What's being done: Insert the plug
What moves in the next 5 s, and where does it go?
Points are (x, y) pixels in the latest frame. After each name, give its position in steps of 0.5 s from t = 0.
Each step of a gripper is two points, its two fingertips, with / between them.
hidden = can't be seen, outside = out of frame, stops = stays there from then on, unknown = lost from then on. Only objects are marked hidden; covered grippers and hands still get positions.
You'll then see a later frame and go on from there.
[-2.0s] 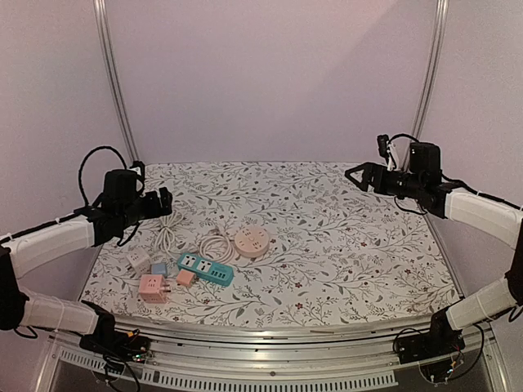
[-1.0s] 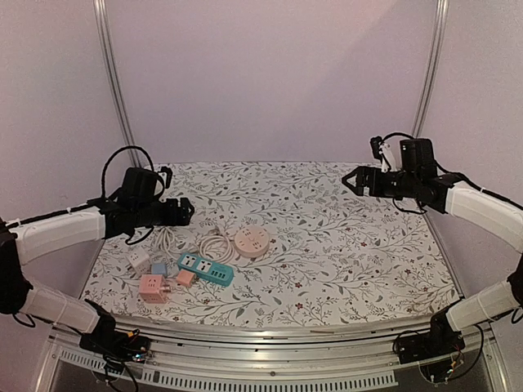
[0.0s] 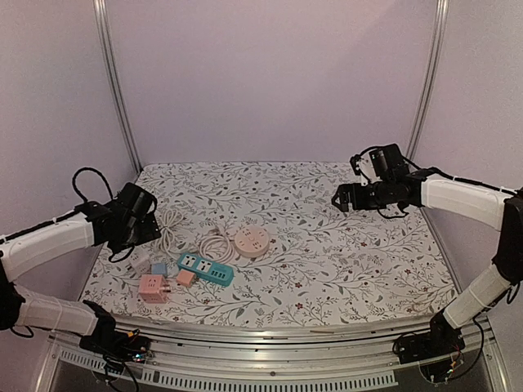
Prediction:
white cube plug adapter: (139, 261) (139, 261) (140, 263) (140, 263) (143, 260) (143, 254) (142, 252) (131, 233) (129, 232) (132, 232) (152, 216)
robot's left gripper: (124, 240)/(152, 229) (112, 260)/(138, 244) (116, 273)/(138, 257) (121, 267)/(142, 250) (130, 262)/(148, 248) (139, 250)/(144, 246) (129, 254)/(150, 243) (110, 235)/(136, 219) (115, 233)/(135, 220) (120, 233)/(134, 224) (139, 210)/(155, 203)
robot's right gripper: (332, 202)/(358, 200) (331, 207)/(357, 206) (332, 209)/(359, 206) (332, 209)/(359, 206) (331, 213)/(358, 210) stops

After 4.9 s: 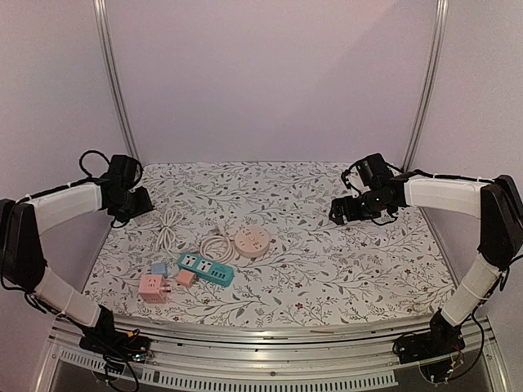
white cube plug adapter: (142, 215) (215, 226) (259, 254) (264, 265) (267, 271) (265, 270) (265, 270) (265, 269) (265, 267) (265, 265) (267, 262)
robot's left gripper: (133, 212)/(149, 206) (204, 215)/(221, 217) (252, 246)/(269, 253) (258, 268)/(276, 276) (251, 274)/(281, 285) (241, 264)/(271, 276) (213, 250)/(241, 258) (211, 245)/(238, 252) stops
robot's right gripper: (330, 217)/(357, 213) (334, 212)/(361, 208) (343, 217)/(370, 214) (344, 222)/(371, 219) (335, 225)/(361, 221) (319, 234)/(344, 226) (289, 256)/(310, 234) (267, 284)/(280, 255) (262, 283)/(274, 256) (262, 275)/(271, 258) (266, 276)/(275, 258)

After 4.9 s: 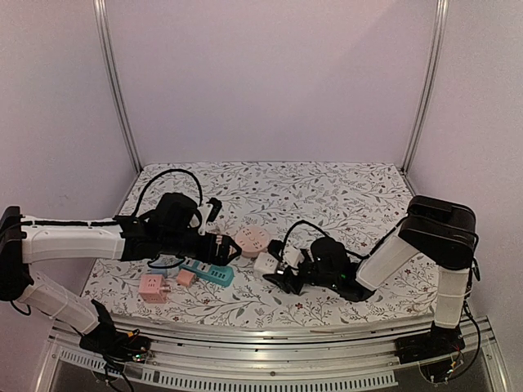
white cube plug adapter: (266, 265) (269, 250) (271, 235) (269, 220) (268, 209) (267, 203) (265, 205) (263, 207) (262, 206) (260, 209) (229, 214)
robot's left gripper: (214, 245)/(240, 251) (210, 241)/(237, 246) (221, 232)/(243, 236) (241, 218)/(256, 214) (245, 215)/(258, 210) (250, 220)/(262, 214) (253, 213)/(264, 208) (259, 213)/(267, 208) (259, 214)/(267, 209) (256, 215)/(264, 210) (224, 219)/(235, 216)
robot's right gripper: (264, 276)/(273, 259) (269, 261)/(280, 243) (267, 250)/(278, 230) (265, 237)/(276, 215) (262, 223)/(274, 200) (260, 217)/(272, 194) (258, 220)/(270, 197) (256, 221)/(268, 198) (256, 220)/(267, 197) (255, 221)/(267, 198) (258, 236)/(271, 200)

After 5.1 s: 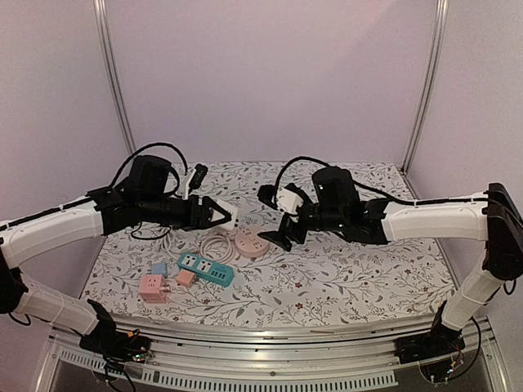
white cube plug adapter: (225, 215) (191, 220) (188, 221) (188, 222) (188, 222) (188, 222) (187, 223) (186, 225) (185, 228) (189, 228) (193, 228)
round pink power strip: (252, 242) (252, 242) (252, 242) (252, 242) (252, 242) (252, 242) (253, 242) (256, 242) (269, 242) (294, 239) (308, 236)
coiled pink power cord: (217, 247) (217, 247) (217, 247) (217, 247) (217, 247) (217, 247) (217, 247) (220, 247) (233, 247) (262, 233) (282, 222)
robot's left gripper: (217, 219)/(229, 217) (186, 224)/(202, 223) (181, 224)/(198, 223) (182, 224)/(198, 223) (183, 225)/(199, 224) (183, 225)/(199, 224) (182, 224)/(199, 224) (180, 226)/(196, 225) (178, 229)/(195, 228) (184, 230)/(200, 229) (189, 231)/(204, 229)
robot's right gripper: (259, 235)/(271, 200) (248, 240)/(254, 209) (246, 249)/(254, 222) (242, 248)/(251, 224) (243, 250)/(252, 227) (237, 255)/(245, 229) (225, 242)/(235, 222) (225, 240)/(232, 230) (237, 238)/(240, 234) (275, 223)/(279, 221) (296, 213)/(308, 214)

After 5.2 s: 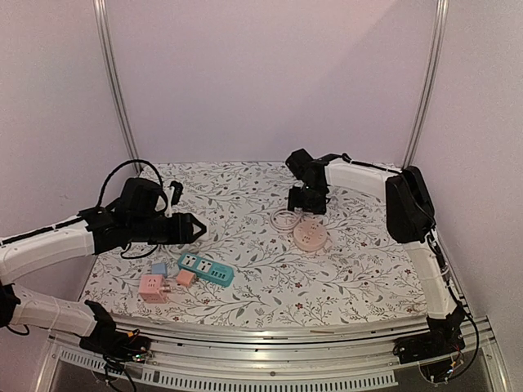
white cube plug adapter: (194, 228) (204, 228) (229, 208) (234, 221) (245, 230) (262, 232) (269, 244) (272, 249) (274, 252) stops
round pink power strip: (311, 235) (311, 241) (308, 246) (287, 260) stops
coiled pink power cord: (286, 220) (292, 222) (292, 224) (284, 234) (285, 234) stops
robot's left gripper: (189, 231)/(205, 229) (200, 231)/(216, 230) (222, 212)/(236, 212) (225, 223)/(240, 227) (240, 223)/(254, 233) (261, 231)/(274, 243) (270, 240)/(283, 253) (267, 243)/(276, 258) (272, 245)/(278, 262) stops
robot's right gripper: (294, 209)/(315, 212) (303, 219)/(323, 221) (299, 229)/(314, 234) (282, 242)/(298, 247) (288, 235)/(315, 237) (330, 212)/(360, 215) (341, 211)/(372, 211) stops

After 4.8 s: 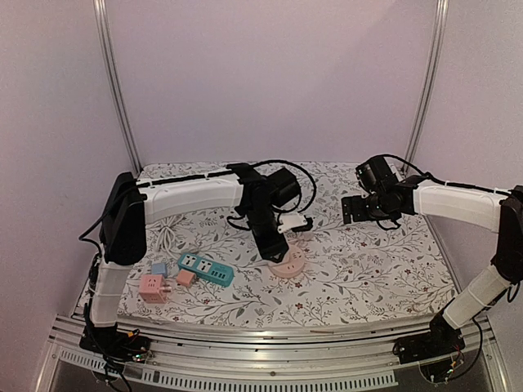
white cube plug adapter: (275, 253) (275, 253) (275, 253) (276, 254) (278, 253) (281, 252) (285, 250) (290, 249) (280, 259) (277, 262) (276, 262)
round pink power strip: (287, 261) (287, 261) (287, 261) (288, 260) (291, 258) (293, 256) (297, 255) (302, 253) (292, 263) (289, 266) (288, 265)
coiled pink power cord: (288, 234) (288, 234) (288, 234) (289, 234) (291, 233) (293, 232) (297, 230) (301, 229) (293, 236) stops
robot's left gripper: (272, 245)/(279, 261) (272, 245)/(279, 261) (272, 246)/(279, 261) (275, 247)/(282, 263) (274, 246)/(281, 261) (278, 246)/(285, 260) (282, 247)/(289, 262) (287, 247)/(294, 262) (277, 254)/(284, 269) (271, 258)/(279, 274) (272, 257)/(279, 272)

